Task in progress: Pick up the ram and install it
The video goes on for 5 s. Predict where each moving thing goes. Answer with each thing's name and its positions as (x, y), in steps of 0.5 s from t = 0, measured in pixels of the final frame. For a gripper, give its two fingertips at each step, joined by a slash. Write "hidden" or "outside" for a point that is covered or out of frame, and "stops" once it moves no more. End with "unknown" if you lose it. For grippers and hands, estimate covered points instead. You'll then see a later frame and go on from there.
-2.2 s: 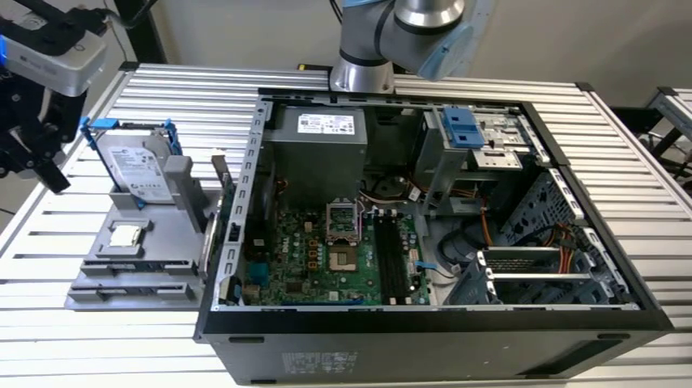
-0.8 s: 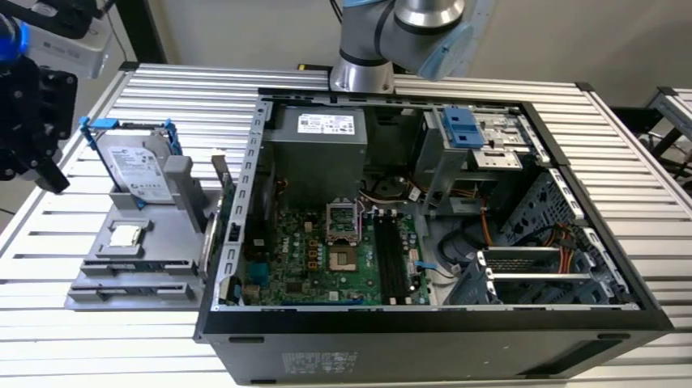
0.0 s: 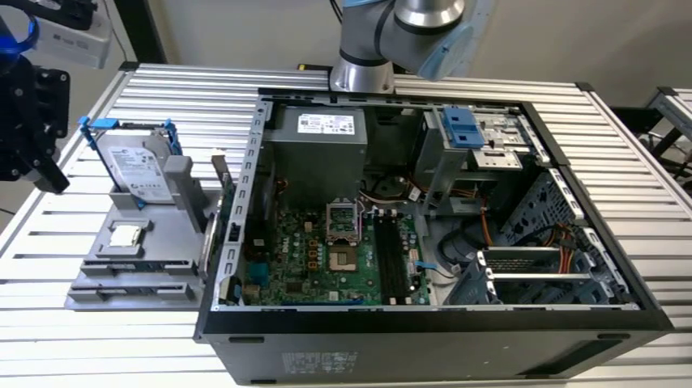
gripper: (58, 187)/(58, 187) (59, 188)/(59, 188) (61, 188)/(61, 188) (62, 189)/(62, 189) (63, 190)/(63, 190) (65, 189)/(65, 189) (66, 189)/(66, 189) (66, 189)/(66, 189) (72, 148)/(42, 217) stops

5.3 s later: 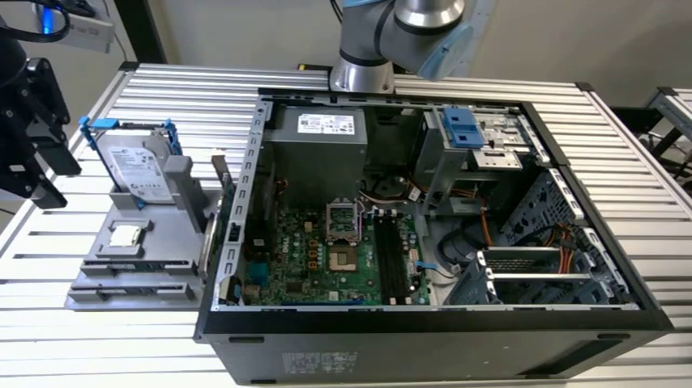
gripper: (73, 148)/(42, 218) (75, 152)/(44, 221) (78, 154)/(45, 223) (80, 157)/(48, 226) (81, 160)/(49, 228) (82, 163)/(50, 231) (83, 167)/(52, 234) (83, 170)/(53, 237) (86, 174)/(56, 241) (89, 177)/(60, 243) (91, 179)/(63, 246)

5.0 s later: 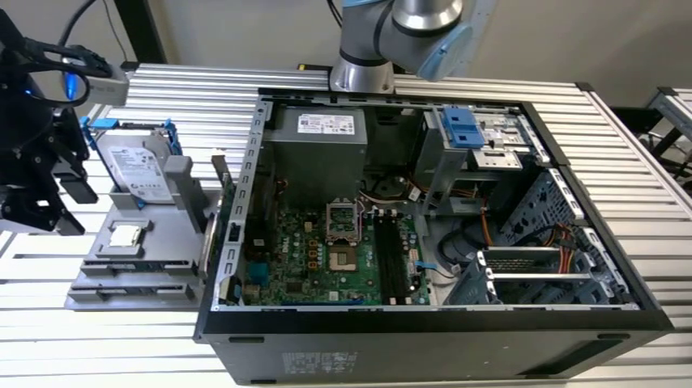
gripper: (91, 179)/(63, 246) (93, 182)/(65, 248) (95, 185)/(68, 251) (97, 188)/(71, 254) (99, 191)/(73, 256) (100, 193)/(74, 258) (102, 196)/(77, 260) (104, 198)/(79, 263) (105, 201)/(81, 265) (108, 205)/(84, 269) (109, 207)/(86, 272)

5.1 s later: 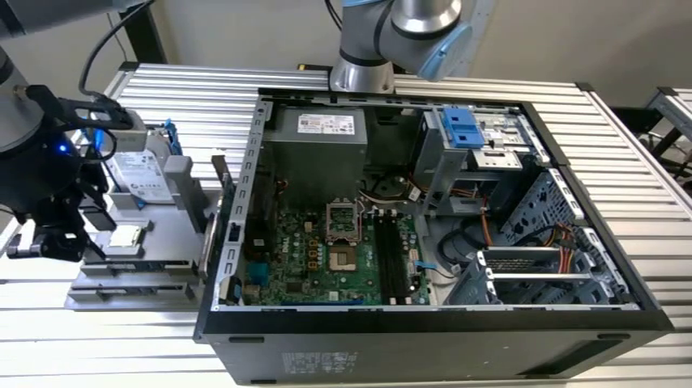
gripper: (109, 208)/(87, 272) (110, 210)/(88, 275) (110, 213)/(90, 277) (111, 217)/(91, 281) (114, 220)/(93, 284) (114, 223)/(92, 287) (115, 228)/(92, 292) (116, 231)/(94, 294) (118, 233)/(96, 296) (120, 235)/(98, 298) (122, 237)/(99, 300)

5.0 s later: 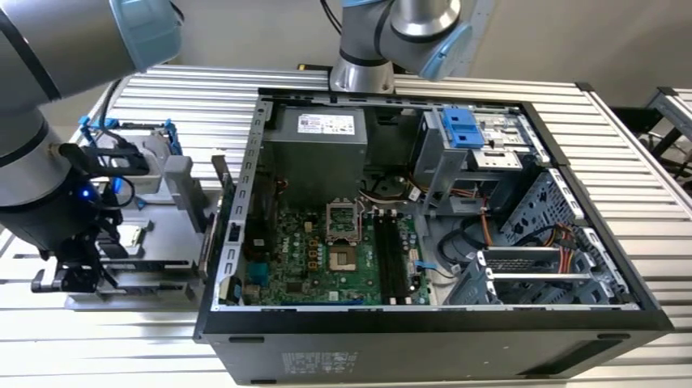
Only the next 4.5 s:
gripper: (122, 237)/(99, 300) (123, 240)/(101, 303) (124, 243)/(102, 306) (125, 246)/(103, 310) (126, 250)/(104, 313) (127, 253)/(105, 316) stops

